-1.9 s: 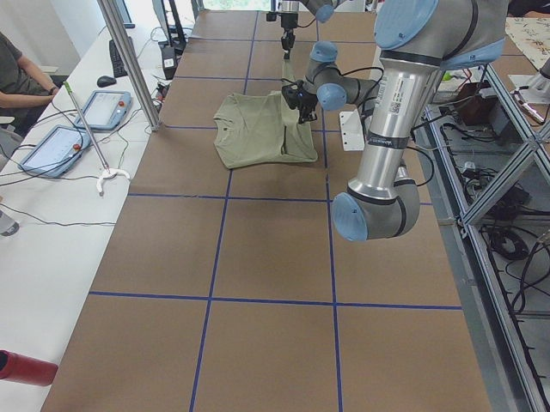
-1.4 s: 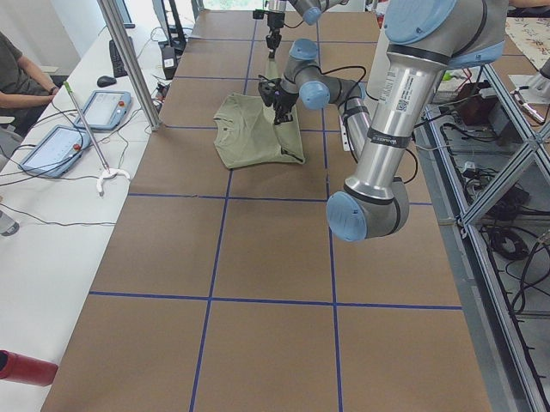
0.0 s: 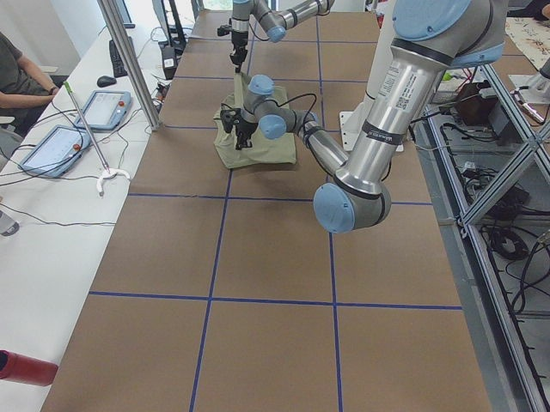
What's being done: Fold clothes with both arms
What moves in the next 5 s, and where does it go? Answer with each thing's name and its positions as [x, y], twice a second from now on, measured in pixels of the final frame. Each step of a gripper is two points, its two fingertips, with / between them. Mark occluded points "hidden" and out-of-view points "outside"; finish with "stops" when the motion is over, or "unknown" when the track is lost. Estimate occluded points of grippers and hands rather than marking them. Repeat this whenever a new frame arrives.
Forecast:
olive green shirt: [256, 127] [255, 128] [255, 128] [255, 128] [255, 129] [255, 129] [255, 129] [255, 129] [255, 129] [257, 127] [266, 121]
robot's left gripper: [239, 149]/[239, 148] [231, 152]/[231, 152] [226, 153]/[226, 153] [226, 153]/[226, 152] [226, 157]/[222, 142] [227, 151]/[223, 134] [229, 150]/[224, 133] [229, 150]/[224, 133] [230, 148]/[225, 131] stops
robot's right gripper: [239, 74]/[239, 73] [234, 78]/[234, 77] [233, 80]/[233, 79] [232, 83]/[235, 81] [230, 83]/[237, 78] [250, 84]/[256, 79] [267, 93]/[272, 86] [272, 96]/[276, 89] [276, 97]/[280, 91] [279, 96]/[280, 95] [286, 89]/[286, 89]

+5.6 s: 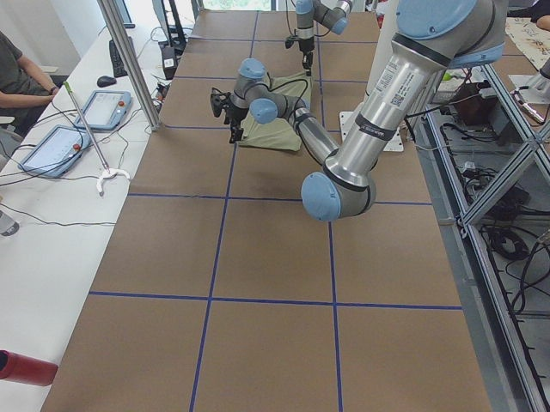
olive green shirt: [277, 112] [287, 108] [298, 103] [300, 102] [300, 102] [300, 102] [300, 102] [299, 102] [298, 102] [294, 106] [286, 112]
robot's left gripper: [231, 143]/[227, 126] [232, 144]/[227, 127] [234, 144]/[229, 126] [262, 138]/[259, 121] [300, 138]/[293, 123] [306, 144]/[296, 130] [306, 145]/[297, 133] [305, 141]/[299, 133] [302, 137]/[302, 136] [284, 136]/[283, 135] [260, 142]/[259, 141]
robot's right gripper: [310, 77]/[310, 77] [335, 75]/[335, 75] [339, 76]/[339, 72] [311, 71]/[315, 66] [291, 68]/[296, 65] [287, 69]/[292, 66] stops

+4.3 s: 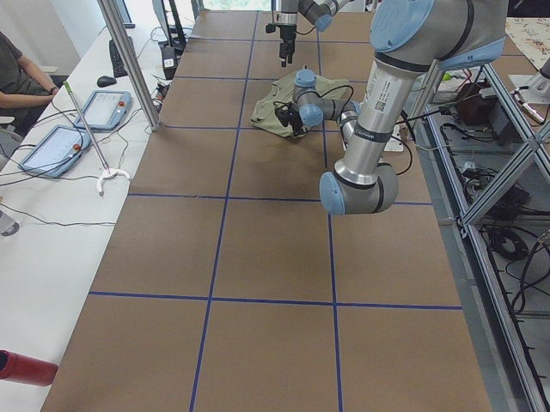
olive green shirt: [297, 102] [290, 109] [281, 114] [269, 119] [257, 124] [246, 128] [242, 129] [239, 129] stops
robot's left gripper: [296, 136]/[295, 135] [271, 139]/[270, 138] [249, 143]/[248, 142] [227, 143]/[227, 142] [203, 145]/[203, 143] [187, 131]/[187, 130] [183, 124]/[182, 119] [177, 126]/[176, 109] [195, 141]/[195, 122] [213, 151]/[214, 132] [222, 153]/[222, 134]
robot's right gripper: [284, 69]/[290, 65] [284, 68]/[289, 65] [284, 68]/[289, 64] [283, 68]/[289, 64] [283, 67]/[289, 64] [281, 67]/[287, 64] [281, 66]/[287, 63] [281, 67]/[287, 64] [283, 78]/[288, 73] [283, 99]/[285, 90] [282, 119]/[282, 107]

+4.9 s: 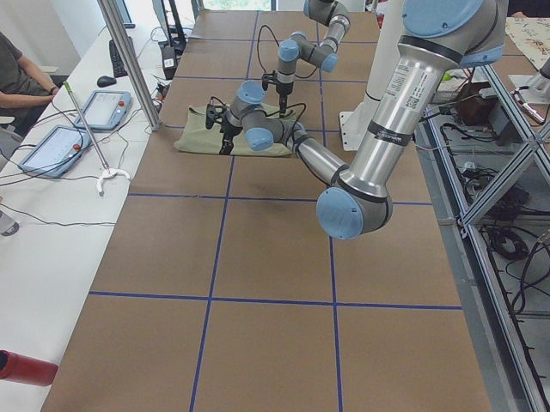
robot's right gripper: [282, 118]/[282, 106] [285, 121]/[284, 108] [286, 121]/[285, 107] [285, 120]/[284, 106] [283, 109]/[282, 95] [279, 92]/[278, 79] [268, 101]/[266, 89] [270, 115]/[267, 105] [269, 123]/[266, 114] stops

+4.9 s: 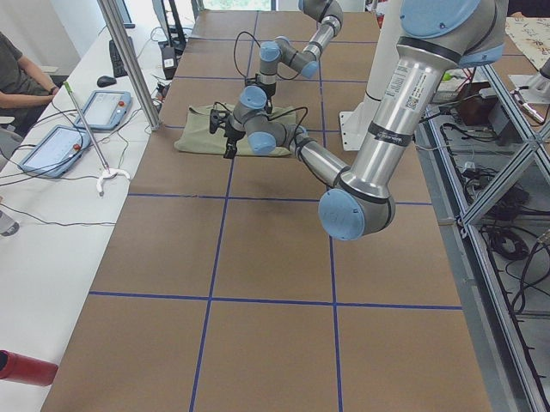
robot's left gripper: [226, 157]/[226, 138] [226, 157]/[226, 138] [225, 158]/[226, 139] [226, 158]/[226, 139] [226, 158]/[226, 139] [226, 158]/[226, 139] [225, 157]/[226, 138] [225, 157]/[226, 138] [225, 156]/[226, 136] [227, 146]/[228, 127] [228, 138]/[230, 117]
robot's right gripper: [267, 120]/[266, 116] [266, 118]/[264, 114] [267, 120]/[266, 115] [269, 121]/[268, 117] [268, 119]/[268, 118] [268, 116]/[268, 116] [275, 104]/[275, 104] [275, 103]/[272, 97] [264, 103]/[261, 93] [244, 107]/[242, 96] [234, 107]/[231, 95]

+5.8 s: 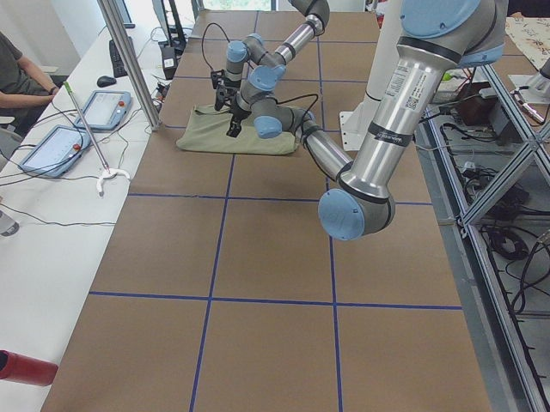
robot's right gripper: [233, 111]/[230, 98] [233, 111]/[230, 98] [231, 107]/[227, 94] [228, 97]/[224, 85] [220, 96]/[216, 84] [208, 105]/[206, 92] [208, 114]/[207, 105] [209, 112]/[208, 110] stops

